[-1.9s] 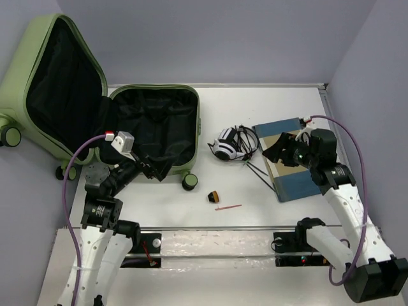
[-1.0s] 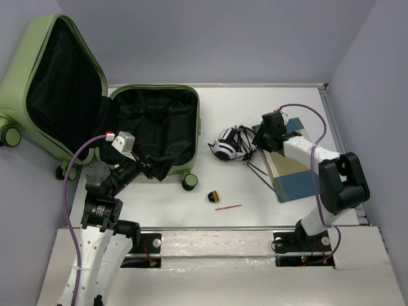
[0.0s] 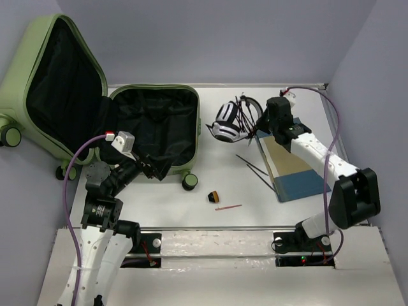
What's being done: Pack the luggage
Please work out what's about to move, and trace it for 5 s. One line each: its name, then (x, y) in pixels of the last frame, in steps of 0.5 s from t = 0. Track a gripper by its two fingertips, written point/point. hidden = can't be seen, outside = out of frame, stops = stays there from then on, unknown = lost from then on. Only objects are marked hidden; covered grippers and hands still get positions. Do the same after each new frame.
black and white headphones: (235, 120) (164, 129) (160, 131) stops
small black and orange brush: (214, 197) (214, 197) (214, 197) (214, 197) hidden (131, 99) (131, 112) (131, 116) stops
robot's left gripper: (160, 145)/(176, 155) (149, 140)/(168, 146) (148, 140)/(167, 146) (147, 140)/(166, 145) (148, 140)/(166, 146) (146, 141)/(165, 146) (143, 142)/(163, 145) stops
robot's right gripper: (256, 122)/(257, 122) (179, 114)/(190, 115) (199, 144)/(215, 140) (204, 197)/(219, 189) (209, 193)/(215, 190) (159, 110)/(182, 103) (227, 189)/(239, 183) (222, 207)/(234, 198) (219, 208)/(228, 201) (221, 203)/(234, 195) (226, 212)/(239, 201)

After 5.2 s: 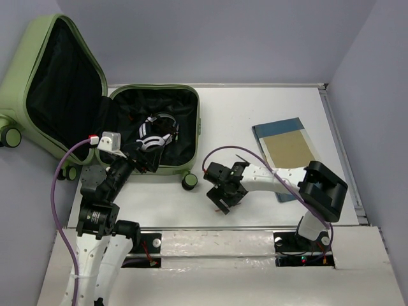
thin pink stick: (228, 207) (224, 199) (220, 191) (191, 111) (188, 118) stops
thin black pencil: hidden hidden hidden (261, 178) (261, 178) (260, 178) (255, 180) (242, 185) (217, 156) hidden hidden
thin black pencil: (252, 165) (252, 165) (252, 165) (252, 165) (252, 165) (252, 165) hidden hidden (261, 157) stops
robot's right gripper: (227, 212)/(239, 199) (226, 206)/(226, 206) (221, 191)/(221, 191) (176, 123)/(190, 119) (245, 150)/(254, 149) (253, 172)/(261, 171) (256, 178)/(259, 178) (242, 184)/(242, 184) (179, 108)/(191, 108) (251, 149)/(254, 149) (259, 159)/(265, 159)

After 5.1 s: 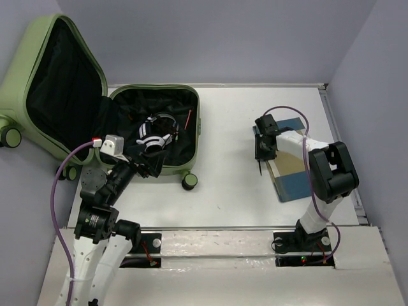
blue and tan folded cloth: (292, 159) (293, 159) (293, 159) (293, 159) (284, 160) (274, 161) (272, 162) (264, 159) (260, 157) stops
robot's left gripper: (147, 144)/(166, 149) (147, 144)/(166, 150) (146, 144)/(166, 149) (148, 144)/(167, 150) (152, 144)/(171, 149) (159, 143)/(177, 149) (177, 141)/(191, 149) (209, 153)/(227, 159) (225, 131)/(245, 136) (216, 127)/(234, 132) (216, 136)/(234, 142)
robot's right gripper: (259, 159)/(265, 159) (260, 159)/(260, 159) (205, 121)/(208, 121) (255, 126)/(261, 128) (261, 136)/(264, 136) (250, 139)/(263, 142) (307, 153)/(321, 168) (305, 157)/(309, 162) (304, 160)/(304, 160) (309, 153)/(312, 157) (298, 153)/(308, 165)

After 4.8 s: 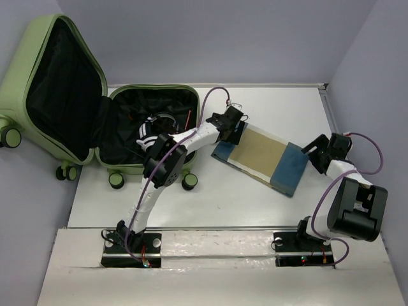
green hard-shell suitcase: (97, 105) (97, 105) (97, 105) (97, 105) (97, 105) (97, 105) (97, 105) (97, 105) (99, 105) (120, 110) (166, 129)
blue and tan folded cloth: (261, 158) (258, 155) (259, 155) (249, 135) (170, 110) (153, 122) (150, 131) (150, 131) (151, 131) (152, 130) hidden
robot's left gripper: (216, 135)/(234, 140) (219, 136)/(236, 141) (233, 141)/(233, 141) (232, 126)/(232, 126) (135, 85)/(136, 85) (90, 109)/(115, 96) (52, 154)/(74, 133) (44, 152)/(63, 136) (51, 149)/(54, 146) (98, 134)/(100, 133) (189, 139)/(216, 148)
robot's right gripper: (303, 150)/(313, 163) (289, 151)/(294, 157) (285, 155)/(285, 155) (275, 134)/(275, 134) (194, 96)/(195, 96) (169, 110)/(184, 110) (175, 102)/(188, 97) (187, 122)/(201, 117) (196, 134)/(201, 133) (200, 130)/(201, 130) (221, 137)/(221, 136)

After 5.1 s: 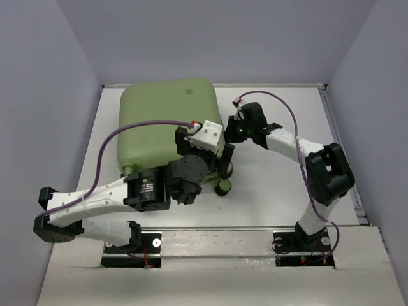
green hard-shell suitcase: (172, 132) (186, 137) (186, 137) (181, 141) (179, 142) (184, 136) (181, 136) (181, 134) (184, 131) (187, 127) (187, 127)
robot's left gripper: (197, 133)/(226, 143) (149, 57)/(176, 52) (143, 73)/(161, 66) (150, 92)/(166, 88) (133, 114)/(151, 106) (146, 122)/(167, 118) (109, 114)/(128, 102) (105, 105)/(119, 91) (120, 119)/(134, 107) (119, 104)/(139, 97) (164, 174)/(167, 173)
robot's right gripper: (224, 138)/(225, 138) (237, 121)/(252, 121) (208, 173)/(208, 173) (218, 172)/(218, 172) (230, 133)/(230, 133) (219, 102)/(228, 100) (229, 170)/(229, 170) (222, 164)/(222, 164) (236, 132)/(236, 132) (244, 156)/(244, 156) (227, 170)/(232, 165)

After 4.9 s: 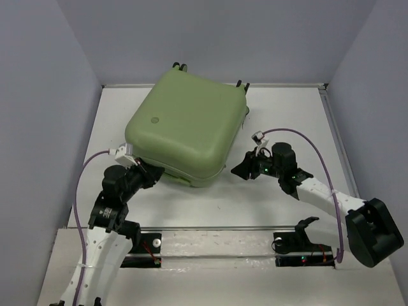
green hard-shell suitcase: (187, 127) (187, 127) (187, 126) (189, 123) (191, 121) (193, 120) (194, 120) (199, 119) (200, 121) (200, 123) (208, 124)
robot's left gripper: (162, 168)/(163, 167) (174, 174)/(178, 173) (189, 186)/(198, 185) (199, 175)/(209, 175) (199, 170)/(211, 170) (128, 107)/(149, 99) (133, 114)/(152, 107) (143, 109)/(161, 104) (143, 114)/(161, 108) (137, 116)/(155, 111) (150, 123)/(168, 118)
robot's right gripper: (231, 170)/(235, 167) (223, 171)/(228, 165) (220, 168)/(220, 166) (224, 171)/(224, 171) (206, 177)/(206, 177) (206, 180)/(206, 180) (207, 180)/(207, 180) (192, 176)/(192, 176) (179, 174)/(179, 174) (154, 182)/(169, 170) (247, 123)/(266, 125)

